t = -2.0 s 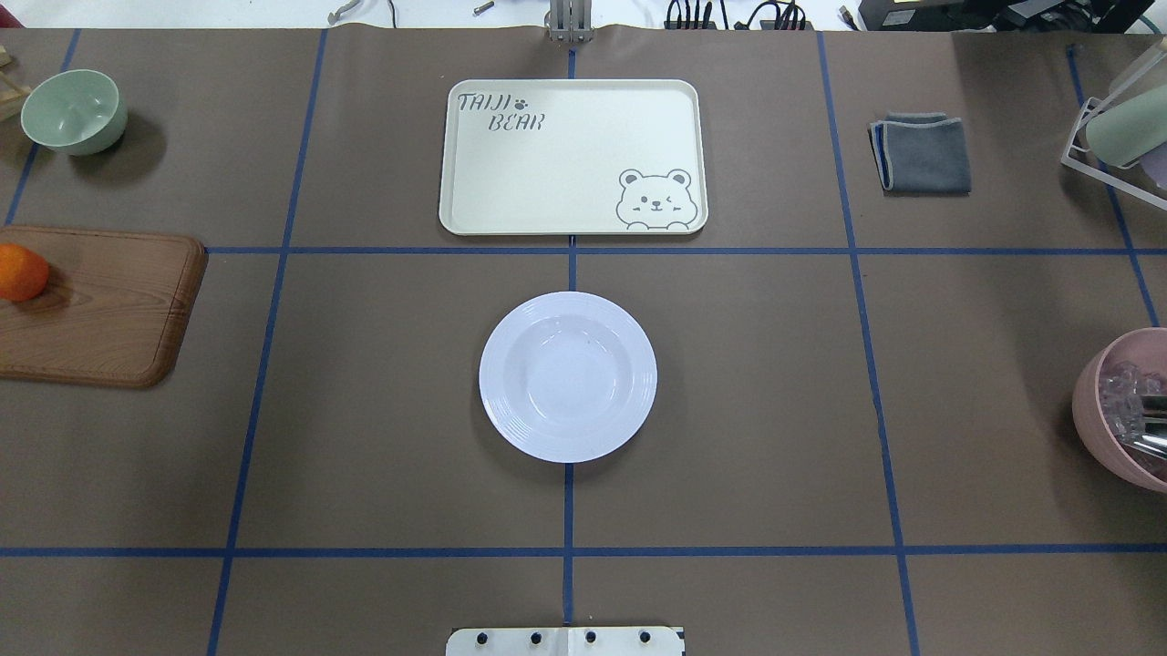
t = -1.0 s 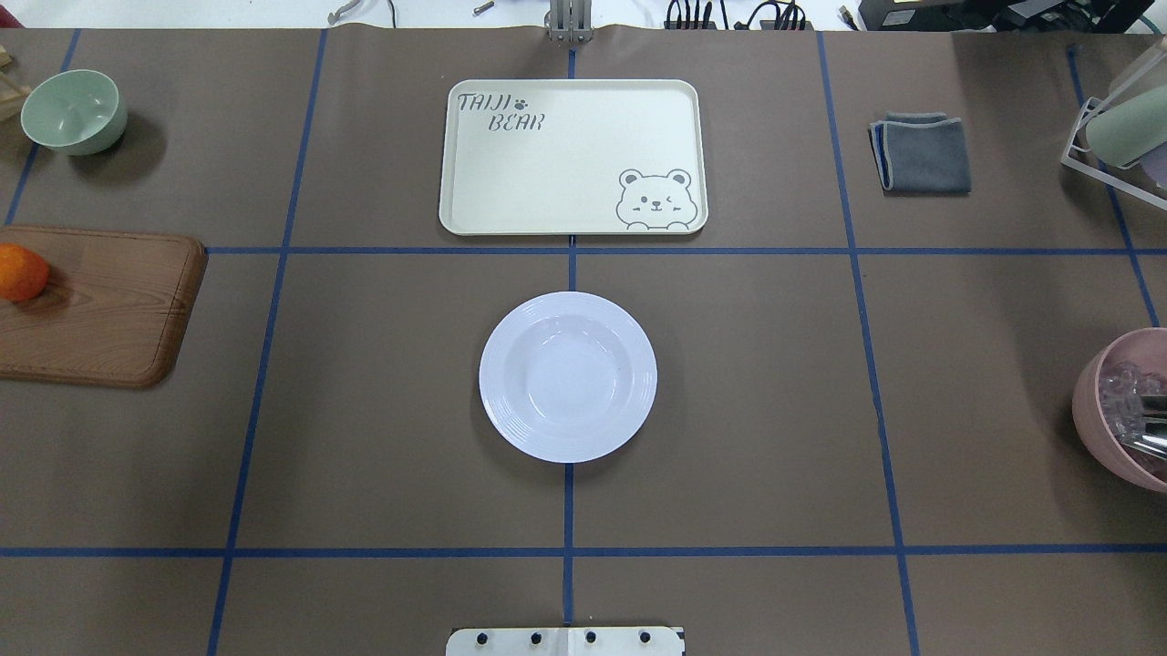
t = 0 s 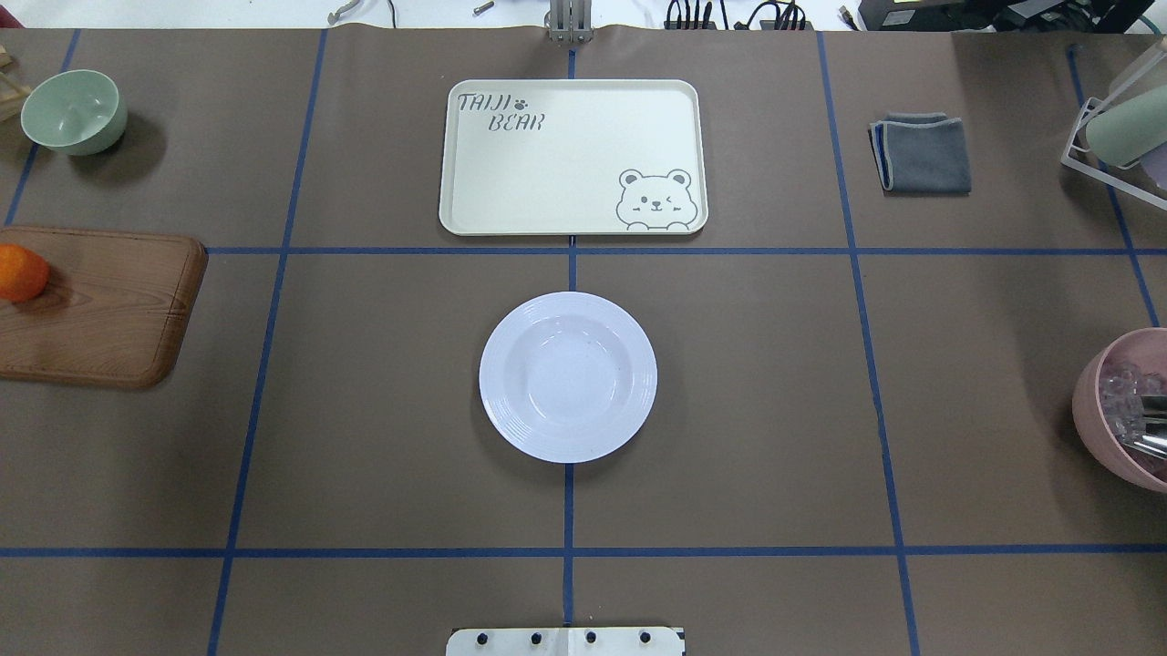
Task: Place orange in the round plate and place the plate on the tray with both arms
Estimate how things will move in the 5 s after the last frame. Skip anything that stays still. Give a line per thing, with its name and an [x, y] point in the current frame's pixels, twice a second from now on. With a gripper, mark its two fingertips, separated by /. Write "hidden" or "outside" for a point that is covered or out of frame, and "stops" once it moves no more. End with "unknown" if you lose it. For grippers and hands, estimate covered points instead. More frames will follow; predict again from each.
orange: [16, 273] [16, 273] [16, 273] [30, 266] [60, 249] [91, 232] [170, 223] [360, 278] [541, 331] [567, 353] [572, 369]
robot's left gripper: outside outside outside/[21, 264] outside/[34, 268] outside/[44, 275] [29, 246]/[78, 248] [157, 224]/[207, 214] [365, 264]/[418, 245] [512, 334]/[565, 316] [540, 354]/[592, 339] [543, 371]/[594, 356]
robot's right gripper: outside outside outside outside outside outside outside outside outside outside [1156, 273]/outside

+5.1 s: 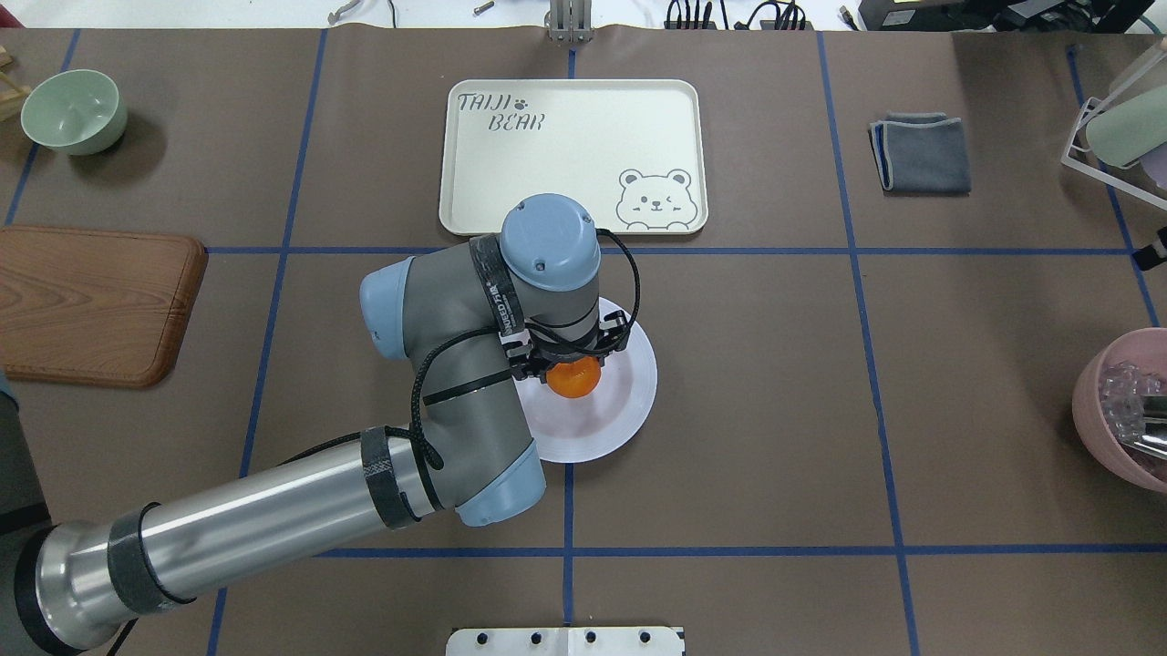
robot's left gripper: [544, 373]/[595, 359] [547, 380]/[598, 366] [542, 378]/[597, 363] [494, 349]/[562, 331] [396, 298]/[467, 278] [326, 251]/[398, 227] [284, 234]/[357, 211] [274, 229]/[348, 205] stops
robot's right gripper: [1138, 265]/outside [964, 235]/[1024, 235] [817, 261]/[878, 260] [772, 288]/[833, 285] [719, 301]/[775, 307] [667, 308]/[722, 323] [642, 322]/[688, 345] [638, 338]/[678, 361] [626, 353]/[664, 376] [615, 359]/[652, 382] [611, 365]/[643, 384]

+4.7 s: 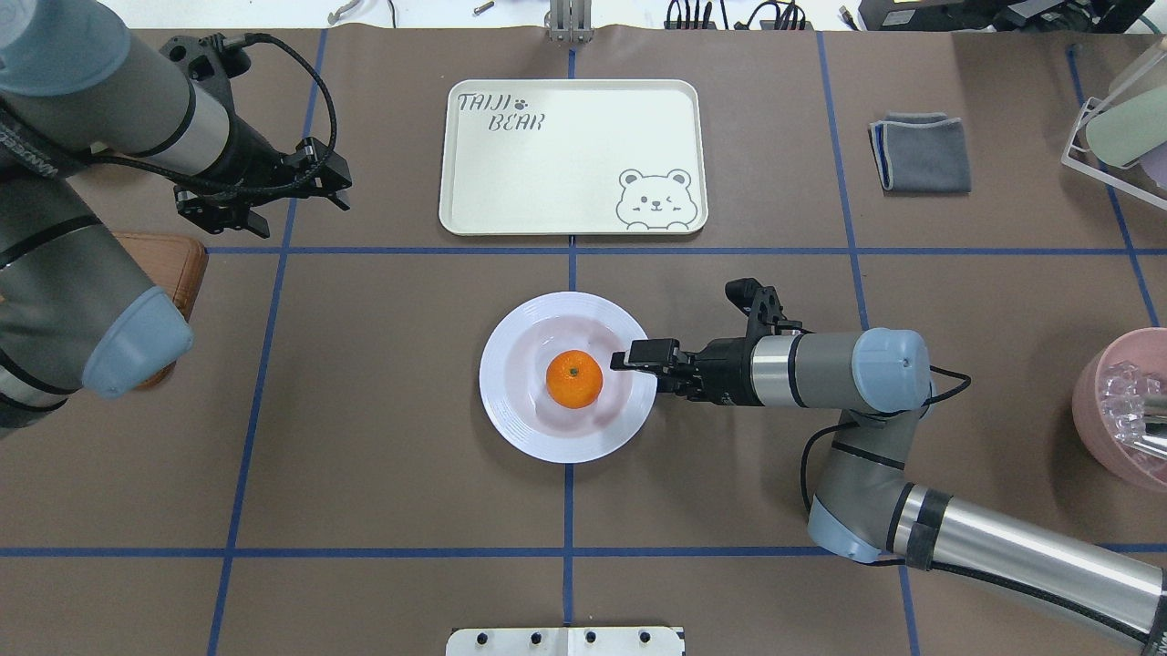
orange: [574, 379] [565, 376] [553, 369] [527, 338] [524, 284] [540, 220] [557, 156] [565, 123] stops
white round plate: [567, 375] [559, 374] [551, 371] [544, 346] [548, 296] [558, 233] [569, 170] [574, 138] [570, 142] stops
robot's left gripper: [269, 227]/[343, 202] [269, 226]/[342, 201] [269, 226]/[342, 202] [268, 227]/[341, 203] [265, 227]/[338, 202] [253, 232]/[328, 207] [243, 234]/[317, 209] [242, 232]/[317, 206] [244, 233]/[318, 207] [243, 234]/[317, 208] [222, 231]/[297, 212]
robot's right gripper: [613, 362]/[649, 383] [611, 367]/[635, 382] [611, 369]/[615, 372] [601, 347]/[604, 350] [605, 299]/[607, 302] [592, 229]/[593, 232] [605, 173]/[606, 177] [608, 168]/[609, 171] [587, 158]/[600, 195] [578, 161]/[599, 219] [622, 195]/[653, 246]

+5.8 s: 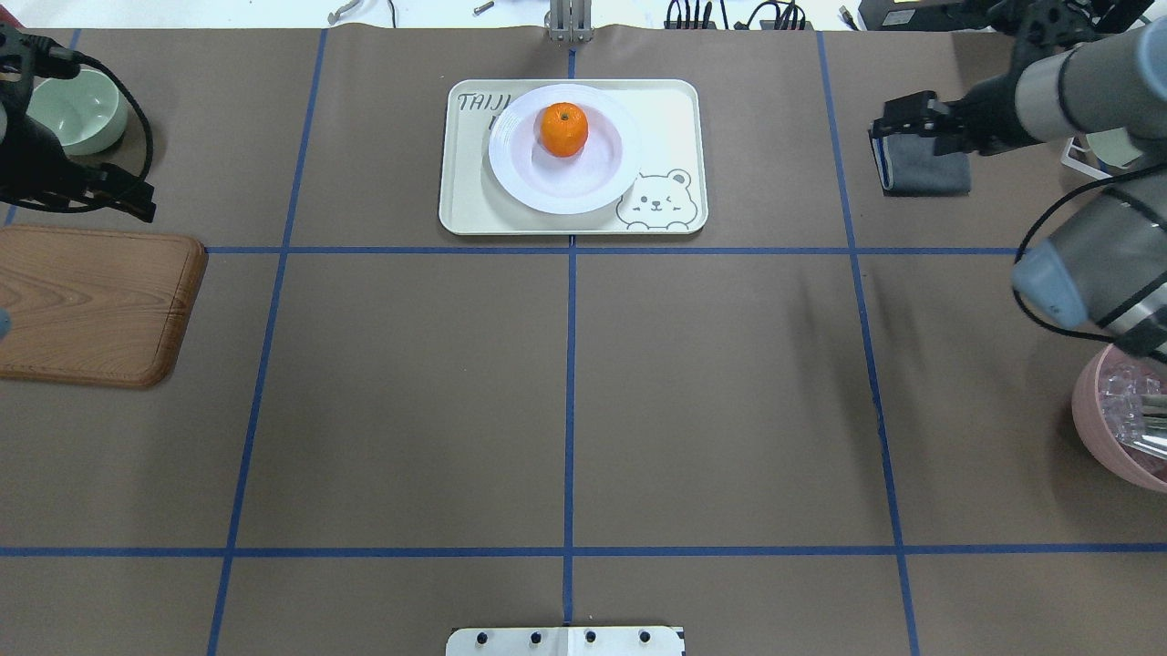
robot's left gripper: [65, 201]/[144, 212] outside/[20, 206] outside outside outside outside outside outside outside stops
robot's right gripper: [872, 135]/[929, 151] [1085, 176]/[1148, 162] outside outside outside outside outside outside stops

